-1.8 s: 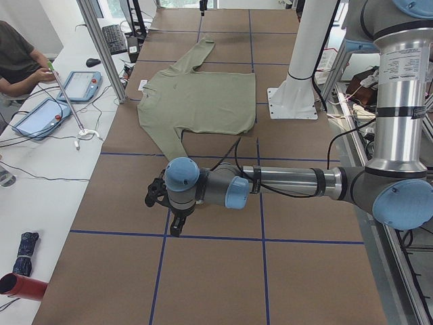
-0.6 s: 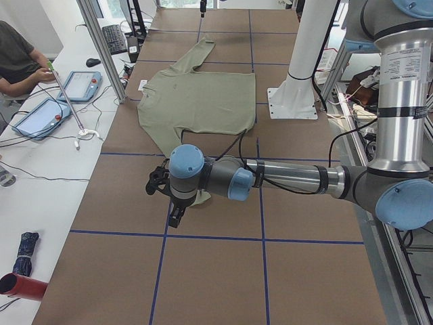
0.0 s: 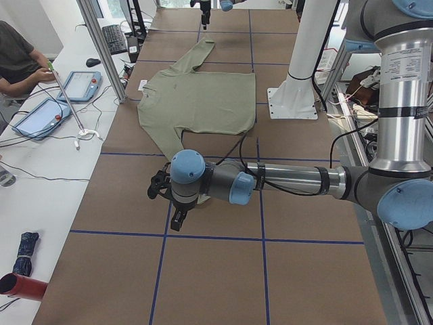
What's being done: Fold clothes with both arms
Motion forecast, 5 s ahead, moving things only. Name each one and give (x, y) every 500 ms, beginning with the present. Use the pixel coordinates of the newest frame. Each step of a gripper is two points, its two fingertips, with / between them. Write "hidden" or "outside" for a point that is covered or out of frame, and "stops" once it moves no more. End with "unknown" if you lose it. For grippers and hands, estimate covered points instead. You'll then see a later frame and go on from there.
robot's left gripper: (178, 225)/(189, 202) (177, 225)/(188, 202) (177, 225)/(188, 202) (177, 224)/(188, 202) (177, 224)/(188, 201) (178, 224)/(188, 201) (178, 223)/(188, 201) (177, 220)/(188, 197) (176, 217)/(187, 195) stops
robot's right gripper: (206, 30)/(208, 25) (207, 39)/(211, 33) (207, 42)/(211, 38) (207, 44)/(210, 39) (207, 44)/(210, 40) (207, 44)/(209, 41) (207, 42)/(207, 42) (199, 38)/(199, 37) (184, 51)/(184, 51) (173, 75)/(173, 75) (172, 96)/(177, 96)

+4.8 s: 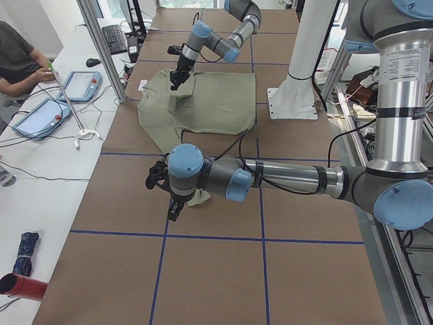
robot's left gripper: (175, 215)/(186, 192) (175, 213)/(186, 191) (179, 213)/(187, 190) (184, 212)/(189, 191) (187, 215)/(191, 194) (194, 215)/(196, 199) (196, 208)/(198, 195) (197, 195)/(197, 195) (189, 139)/(189, 138) (180, 86)/(180, 85) (175, 65)/(175, 65)
robot's right gripper: (173, 91)/(174, 91) (172, 97)/(181, 96) (172, 80)/(182, 79) (173, 59)/(182, 57) (180, 42)/(187, 40) (186, 38)/(191, 36) (186, 38)/(192, 36) (186, 38)/(192, 36) (185, 36)/(190, 33) (183, 28)/(188, 25) (182, 23)/(187, 20)

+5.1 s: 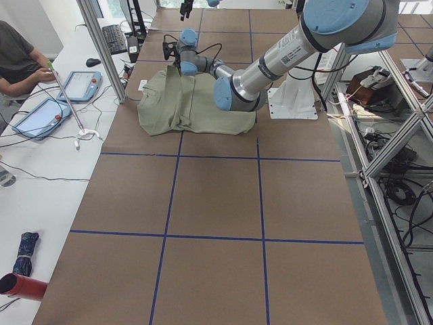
robot's left gripper: (176, 64)/(176, 64) (178, 65)/(177, 61) (178, 72)/(176, 59) (178, 74)/(176, 61) (175, 79)/(174, 64) (180, 80)/(179, 65) (177, 90)/(177, 74) (180, 98)/(179, 82) (181, 101)/(180, 85) stops
robot's right gripper: (183, 22)/(187, 20) (183, 21)/(188, 19) (178, 11)/(182, 10) outside outside (210, 15)/(211, 14) (226, 35)/(226, 34) (239, 61)/(242, 58) (246, 75)/(251, 71) (247, 76)/(252, 73) (248, 76)/(250, 75)

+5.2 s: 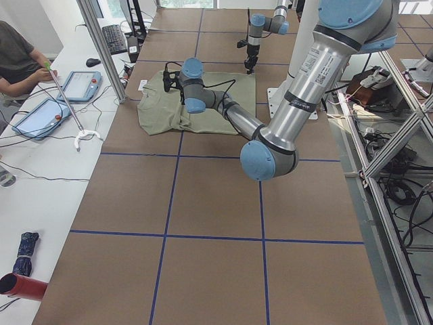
robot's left gripper: (182, 101)/(181, 84) (182, 102)/(181, 85) (182, 101)/(181, 84) (183, 103)/(182, 86) (206, 111)/(203, 95) (240, 117)/(234, 103) (249, 131)/(243, 118) (250, 132)/(244, 120) (249, 133)/(244, 122) (247, 128)/(246, 126) (255, 113)/(255, 113)
robot's right gripper: (249, 75)/(250, 75) (249, 76)/(254, 73) (251, 76)/(254, 74) (252, 75)/(252, 75) (251, 73)/(251, 73) (246, 71)/(247, 71) (245, 70)/(245, 70) (245, 70)/(245, 70) (245, 70)/(245, 70) (245, 70)/(245, 70) (250, 65)/(251, 65)

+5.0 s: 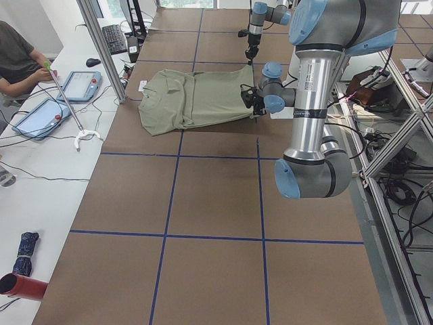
olive green long-sleeve shirt: (196, 99) (191, 100) (187, 100) (183, 101) (180, 102) stops
robot's left gripper: (254, 115)/(254, 114) (259, 100)/(258, 100) (222, 99)/(221, 98) (183, 111)/(183, 111) (166, 121)/(166, 121) (160, 122)/(160, 121) (158, 123)/(157, 112) (159, 118)/(158, 108) stops
robot's right gripper: (250, 66)/(250, 66) (253, 53)/(253, 53) (228, 53)/(229, 53) (194, 56)/(194, 56) (175, 60)/(175, 60) (170, 66)/(171, 65) (175, 64)/(181, 61) (195, 67)/(201, 64) (202, 73)/(209, 71) (205, 75)/(211, 73) (208, 74)/(209, 74)

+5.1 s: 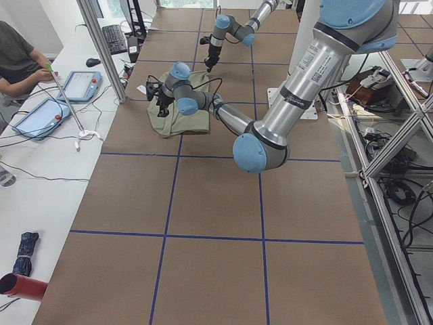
olive green long-sleeve shirt: (179, 104) (197, 99) (215, 93) (228, 89) (229, 89) (229, 89) (229, 89) (222, 93) (215, 96) (209, 99) (204, 102)
robot's left gripper: (159, 117)/(158, 106) (163, 114)/(162, 103) (185, 107)/(183, 95) (207, 107)/(203, 95) (220, 116)/(216, 106) (222, 120)/(218, 112) (221, 123)/(218, 116) (215, 119)/(215, 119) (185, 117)/(185, 116) (154, 113)/(154, 112) (146, 110)/(146, 109)
robot's right gripper: (209, 73)/(209, 73) (227, 67)/(227, 67) (260, 65)/(260, 64) (275, 66)/(277, 64) (256, 58)/(264, 55) (244, 56)/(253, 54) (241, 57)/(250, 54) (240, 57)/(249, 54) (237, 55)/(246, 53) (233, 53)/(243, 52) (225, 56)/(236, 56)

